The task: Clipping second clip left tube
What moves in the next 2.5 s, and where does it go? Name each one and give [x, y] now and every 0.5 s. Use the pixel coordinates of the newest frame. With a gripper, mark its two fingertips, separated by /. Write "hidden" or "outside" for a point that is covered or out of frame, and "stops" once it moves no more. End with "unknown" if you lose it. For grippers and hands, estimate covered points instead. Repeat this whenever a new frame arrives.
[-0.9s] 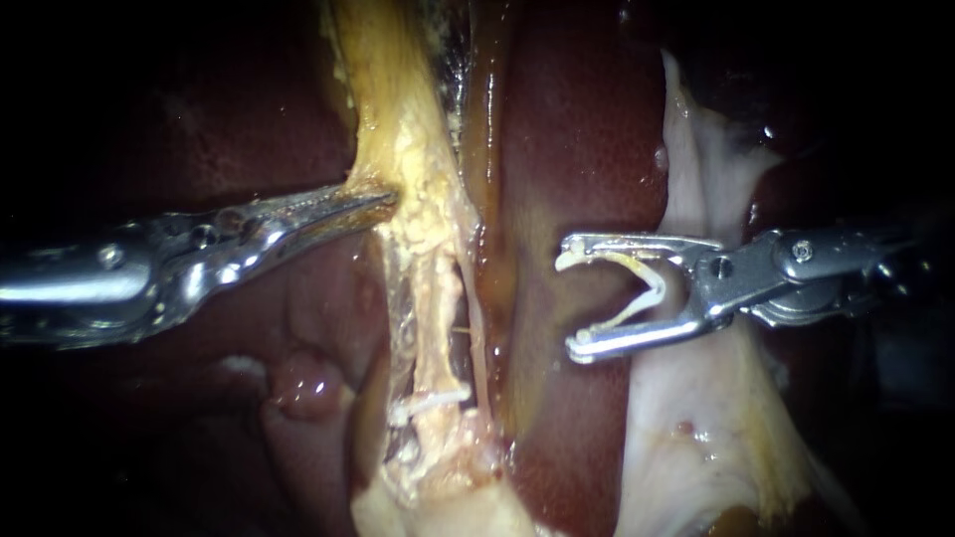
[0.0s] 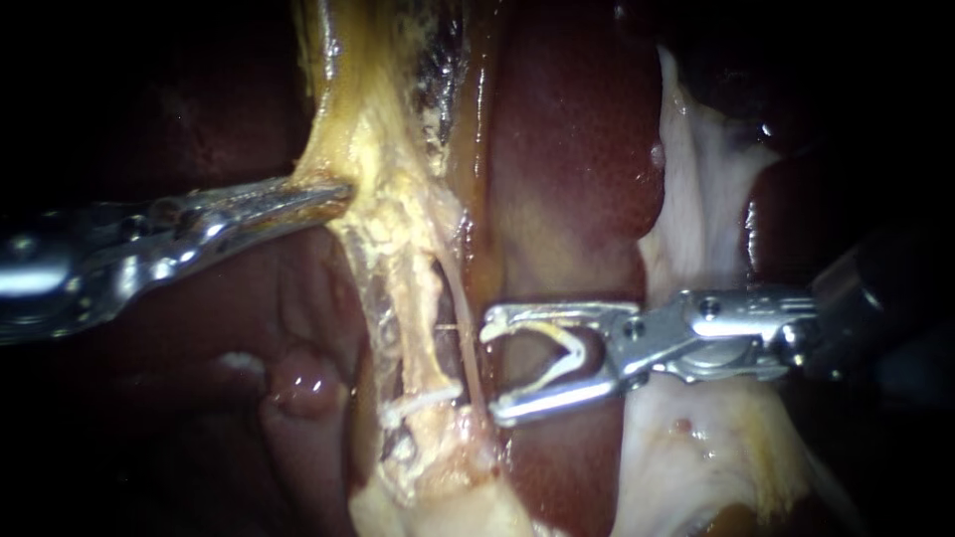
white surgical clip: [539, 361] [492, 375] [454, 384] [416, 392] [404, 390] [399, 387]
right gripper: [488, 315]/[494, 416] [444, 336]/[452, 429] [411, 349]/[416, 438] [377, 362]/[379, 446] [368, 368]/[365, 444] [365, 367]/[358, 439]

